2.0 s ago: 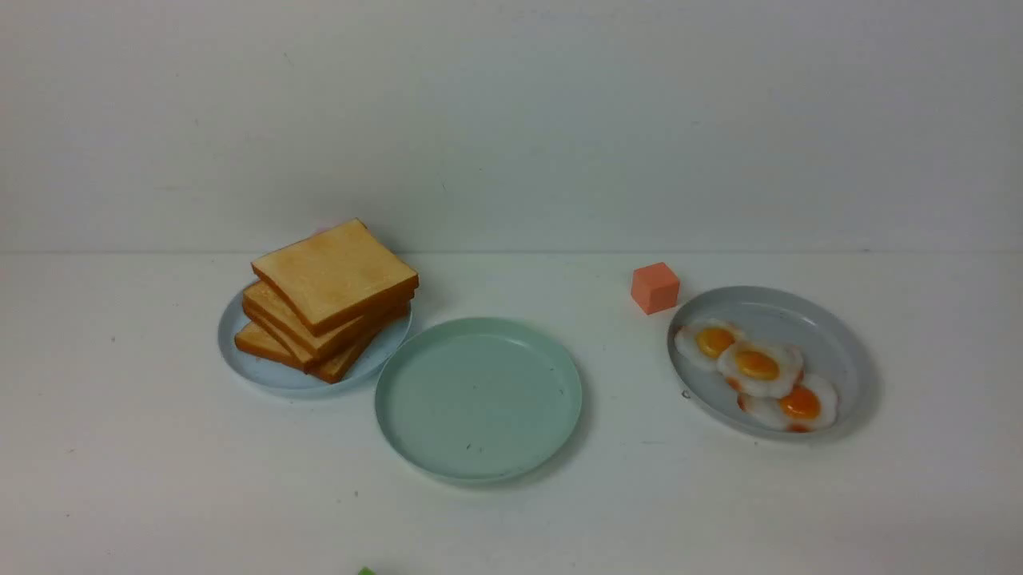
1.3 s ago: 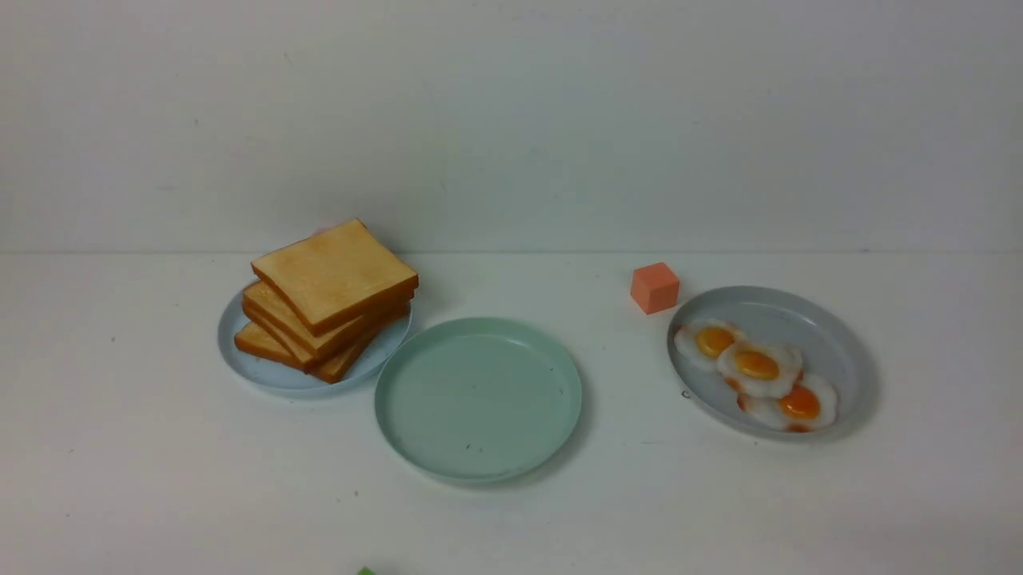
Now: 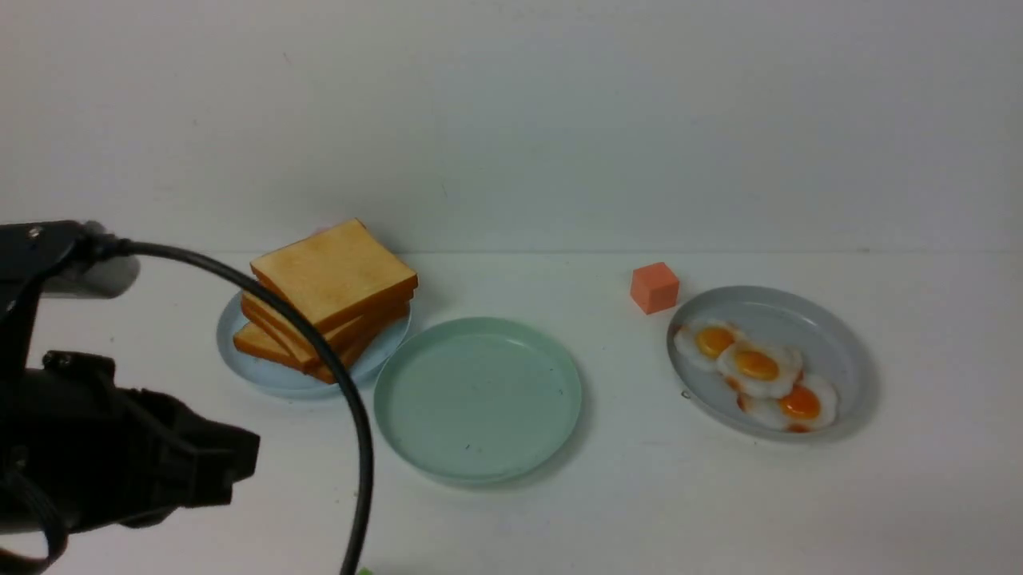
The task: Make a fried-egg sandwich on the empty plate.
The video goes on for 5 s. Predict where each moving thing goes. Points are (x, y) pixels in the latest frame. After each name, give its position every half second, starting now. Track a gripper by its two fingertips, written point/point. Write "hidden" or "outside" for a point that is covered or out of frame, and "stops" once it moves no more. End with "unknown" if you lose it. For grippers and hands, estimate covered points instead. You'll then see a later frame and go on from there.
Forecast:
toast slice: (334, 276) (334, 276) (334, 276) (334, 276) (334, 276) (333, 275) (349, 272) (431, 265) (474, 353) (486, 398) (486, 398)
robot's left gripper: (245, 454)/(245, 454) (308, 390)/(308, 390) (350, 320)/(350, 320) (320, 282)/(350, 305) (324, 308)/(352, 336) (327, 309)/(344, 325) (332, 307)/(333, 307) (389, 267)/(390, 267) (479, 414)/(479, 415) (474, 402)/(496, 432) (400, 168)/(402, 169)
robot's right gripper: outside outside outside outside outside outside outside outside outside outside (886, 394)/(899, 385)

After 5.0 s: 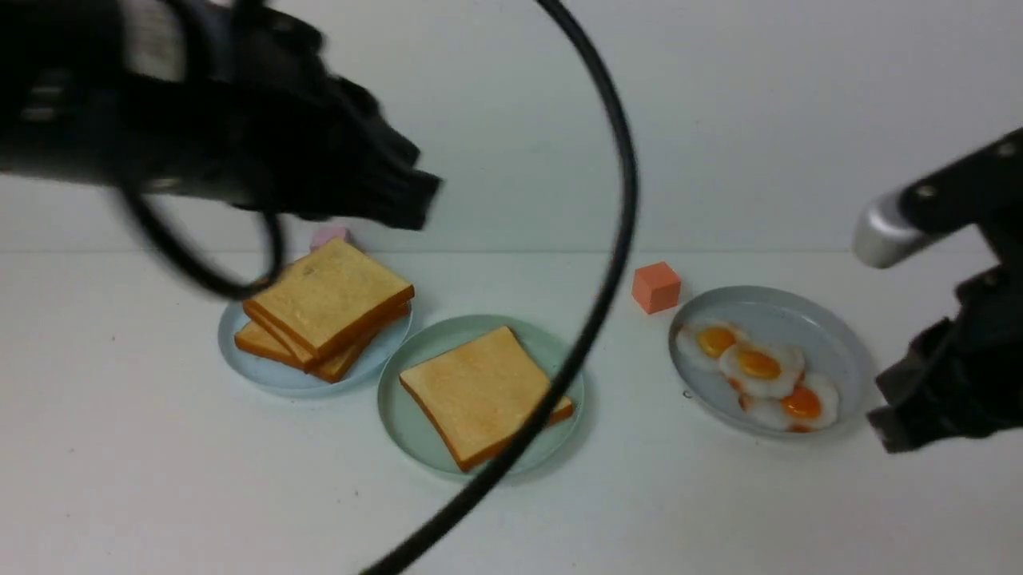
fried egg: (759, 367) (759, 367) (762, 368) (764, 369) (764, 368) (785, 356) (795, 344) (802, 333) (758, 283) (511, 343) (497, 347)
robot's left gripper: (400, 168)/(402, 169) (130, 404)/(130, 404) (144, 410)/(144, 410) (144, 411)/(144, 411) (144, 411)/(144, 411) (145, 417)/(145, 417) (145, 426)/(145, 426) (144, 429)/(144, 430) (135, 422)/(135, 423) stops
robot's right gripper: (886, 394)/(899, 385) (762, 378)/(793, 357) (713, 387)/(761, 344) (717, 383)/(764, 348) (715, 393)/(762, 358) (739, 385)/(777, 355) (773, 348)/(780, 343) (783, 332)/(791, 326) (746, 269)/(754, 263) (508, 334)/(515, 326) (489, 341)/(495, 333)

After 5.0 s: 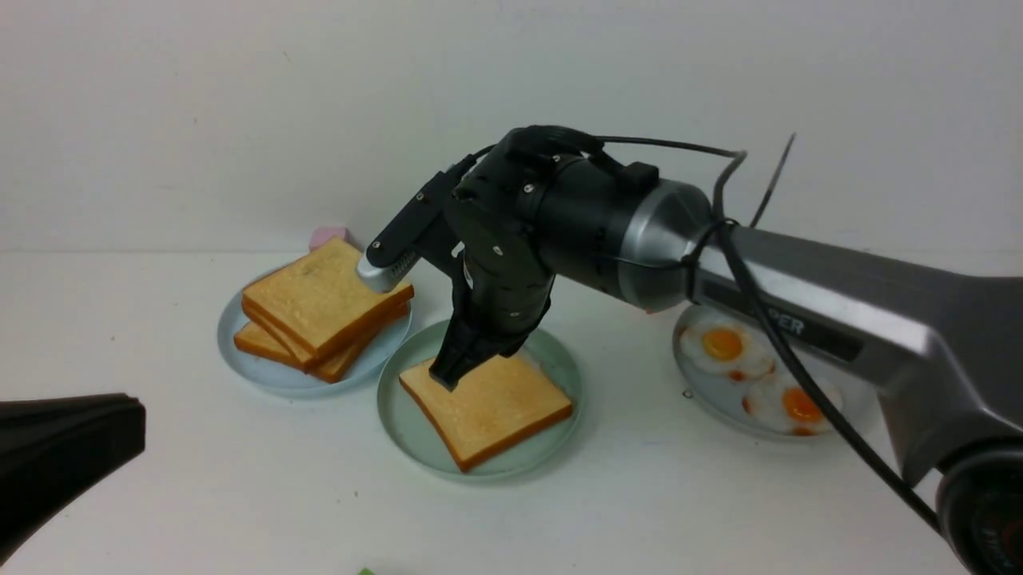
toast slice with grey smudge: (328, 299) (328, 299) (328, 299) (328, 299) (328, 299) (328, 297) (329, 295) (353, 267) (465, 319) (484, 371) (484, 386)
fried egg: (497, 347) (501, 365) (491, 386) (489, 390) (489, 390) (489, 390) (489, 390) (489, 390) (489, 390) (489, 390) hidden
robot's left gripper: (134, 422)/(134, 422) (134, 422)/(135, 424) (152, 456)/(153, 457) (304, 409)/(304, 409) (350, 297)/(355, 299) (329, 314)/(367, 338) (334, 329)/(349, 342) (353, 297)/(356, 300) (445, 348)/(448, 352) (477, 407)/(480, 411) (473, 409)/(487, 430)
robot's right gripper: (489, 341)/(495, 333) (478, 355)/(488, 342) (458, 366)/(508, 321) (686, 275)/(686, 275) outside outside outside outside outside outside outside

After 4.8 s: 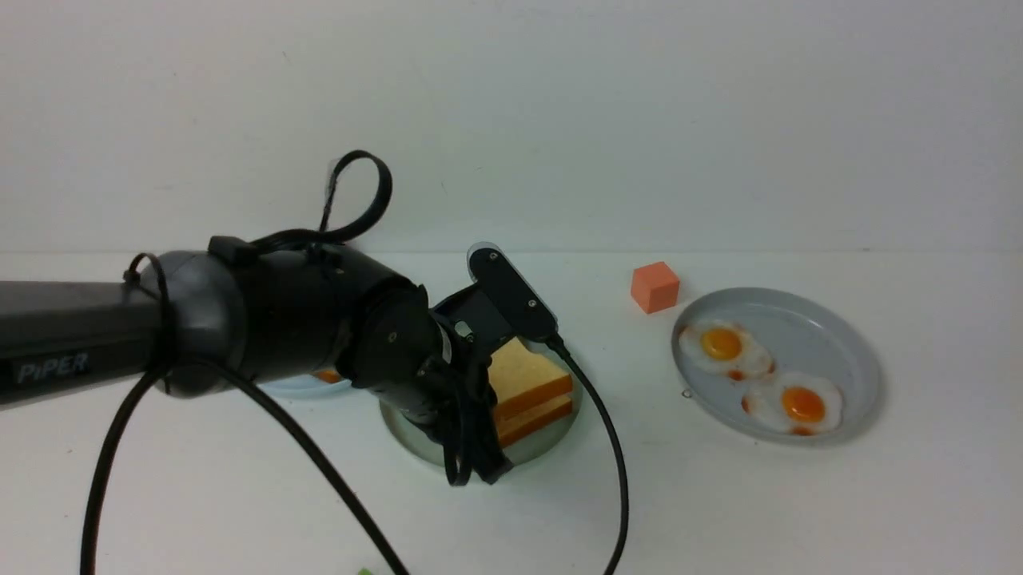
robot's left gripper: (478, 417)/(481, 421) (464, 389)/(506, 438) (355, 158)/(355, 158) (60, 487)/(60, 487) (105, 571)/(105, 571) outside outside outside outside stops

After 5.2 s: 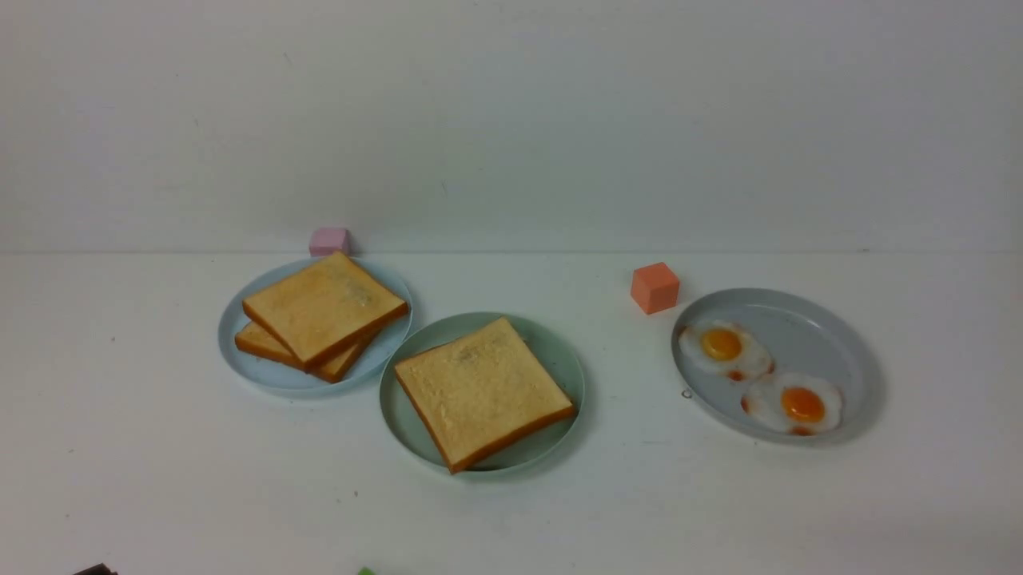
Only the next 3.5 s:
robot's left gripper: outside (79, 546)/(83, 549) outside stops

